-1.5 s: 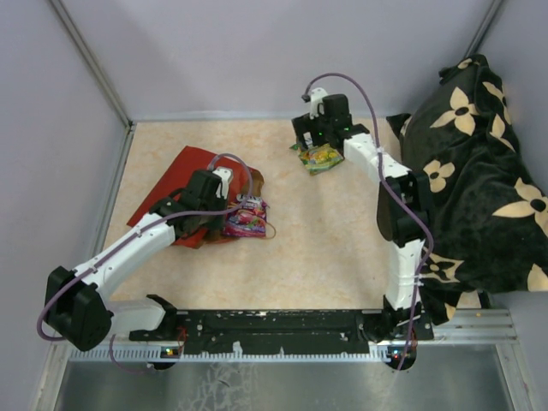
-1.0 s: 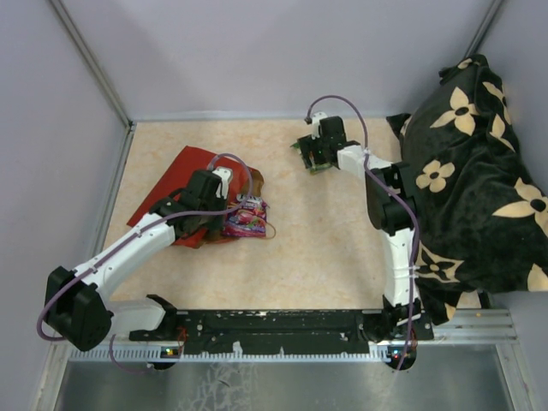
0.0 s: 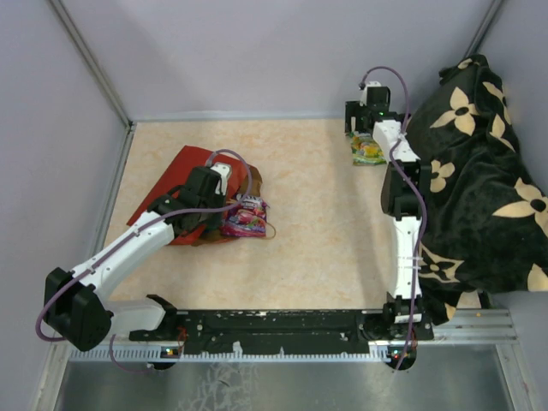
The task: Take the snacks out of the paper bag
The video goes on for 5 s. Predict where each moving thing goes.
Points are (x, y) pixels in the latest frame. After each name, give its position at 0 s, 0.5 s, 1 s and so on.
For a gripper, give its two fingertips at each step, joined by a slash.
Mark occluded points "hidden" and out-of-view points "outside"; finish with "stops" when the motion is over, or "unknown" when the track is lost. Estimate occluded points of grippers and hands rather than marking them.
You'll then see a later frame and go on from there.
purple candy packet: (246, 217) (246, 217) (246, 217) (246, 217) (246, 217) (245, 216) (264, 192) (299, 155) (313, 180) stops
right gripper: (348, 134)/(377, 134) (349, 140)/(376, 141) (350, 147)/(375, 149) (323, 164)/(343, 171) (268, 208)/(282, 216) (260, 206)/(268, 214) (276, 184)/(279, 188) (303, 146)/(307, 150) (321, 142)/(326, 155) (324, 172)/(327, 177) (314, 179)/(327, 183)

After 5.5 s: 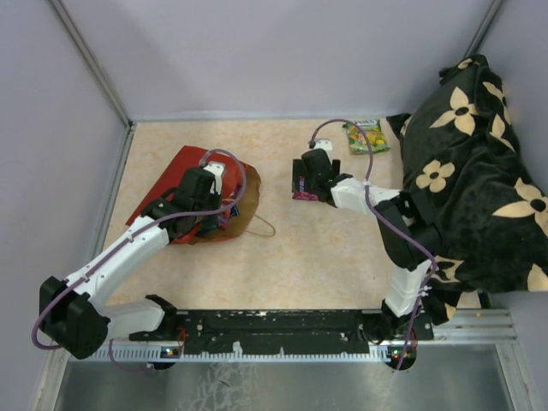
red paper bag: (194, 196) (194, 196) (194, 196) (194, 196) (193, 196) (189, 197) (178, 195) (164, 199) stops
purple candy packet: (313, 181) (311, 172) (312, 139) (311, 134) stops
purple candy packet: (221, 206) (221, 206) (221, 206) (221, 206) (219, 205) (210, 202) (189, 197) (183, 201) stops
green candy packet: hidden hidden hidden (204, 213) (202, 213) (194, 212) (178, 209) (172, 210) stops
blue Doritos bag: (204, 211) (204, 211) (204, 211) (204, 211) (202, 210) (193, 209) (176, 208) (169, 209) stops
left gripper: (205, 225)/(211, 226) (205, 225)/(211, 226) (205, 224)/(211, 225) (202, 222)/(208, 222) (196, 212)/(201, 213) (183, 193)/(188, 194) (169, 178)/(175, 178) (165, 178)/(170, 179) stops
right gripper: (295, 192)/(329, 192) (293, 187)/(325, 187) (297, 153)/(330, 152) (291, 145)/(316, 150) (265, 164)/(276, 178) (223, 205)/(235, 218) (192, 195)/(203, 211) (192, 207)/(203, 218) (194, 205)/(203, 217) (193, 197)/(199, 209) (198, 197)/(201, 202)

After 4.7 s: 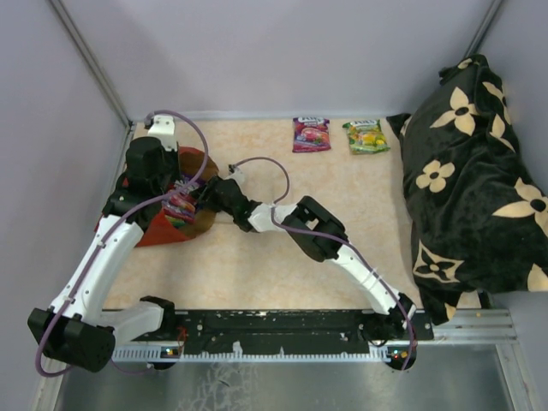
purple candy packet: (182, 199) (187, 200) (236, 200) (287, 199) (298, 198) (309, 198) (313, 186) (315, 179) stops
left gripper: (165, 182)/(170, 182) (165, 182)/(170, 182) (166, 182)/(171, 182) (166, 182)/(171, 182) (169, 182)/(174, 183) (171, 183)/(177, 184) (173, 183)/(179, 184) stops
right gripper: (192, 195)/(196, 203) (203, 198)/(206, 202) (253, 193)/(256, 197) (303, 188)/(305, 192) (303, 194)/(315, 197) (302, 201)/(324, 202) (303, 190)/(327, 191) (303, 180)/(328, 182) (261, 149)/(271, 163) (220, 174)/(224, 193) (190, 191)/(191, 212)

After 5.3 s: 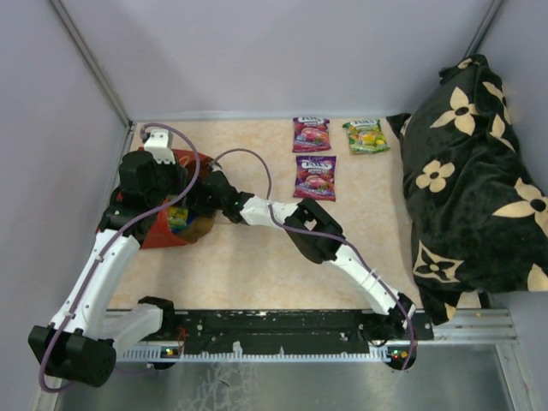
green candy packet: (176, 206) (179, 208) (217, 200) (278, 188) (261, 187) (219, 190) (266, 251) (266, 251) (266, 252) (265, 250) (297, 223)
blue Doritos bag: (175, 206) (176, 208) (211, 211) (278, 213) (273, 207) (221, 206) (252, 245) stops
right gripper: (186, 192)/(188, 211) (189, 201)/(192, 210) (229, 195)/(232, 199) (288, 182)/(291, 186) (271, 180)/(274, 185) (236, 185)/(238, 190) (280, 240)/(285, 247) (283, 226)/(288, 233) (280, 230)/(285, 236) (278, 229)/(281, 234) (307, 204)/(310, 208)

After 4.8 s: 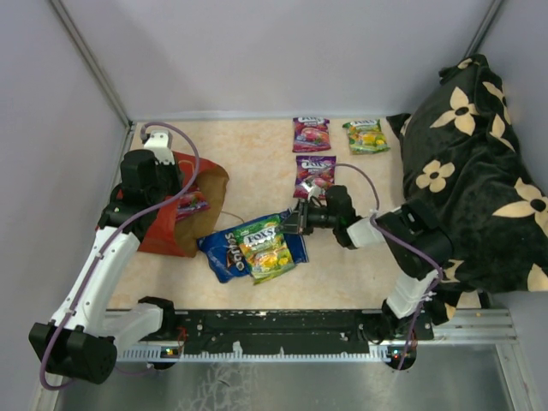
green candy packet: (265, 249) (336, 193) (361, 191) (368, 197) (363, 182) (360, 172) (367, 184) stops
right gripper: (277, 226)/(280, 230) (342, 178)/(344, 182) (369, 169)/(380, 180) (358, 174)/(379, 184) (352, 179)/(375, 183) (351, 178)/(375, 178) (358, 192)/(382, 189) (308, 179)/(322, 191) (297, 212)/(308, 220) (258, 235)/(267, 244) (202, 250)/(216, 268)

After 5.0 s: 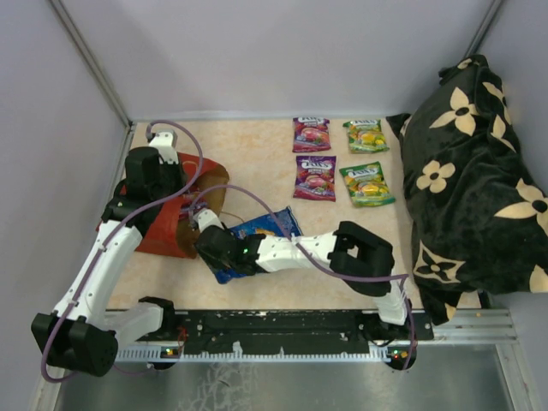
blue Doritos bag: (254, 245) (253, 248) (255, 251) (255, 256) (259, 251) (270, 245) (273, 245) (274, 246) (273, 247) stops
right gripper: (201, 250)/(216, 268) (203, 250)/(217, 268) (230, 248)/(237, 255) (239, 245)/(246, 254) (252, 254)/(259, 267) (245, 256)/(255, 270) (249, 258)/(258, 273) (252, 269)/(260, 282) (236, 260)/(246, 275) (229, 256)/(238, 268) (221, 212)/(225, 217)

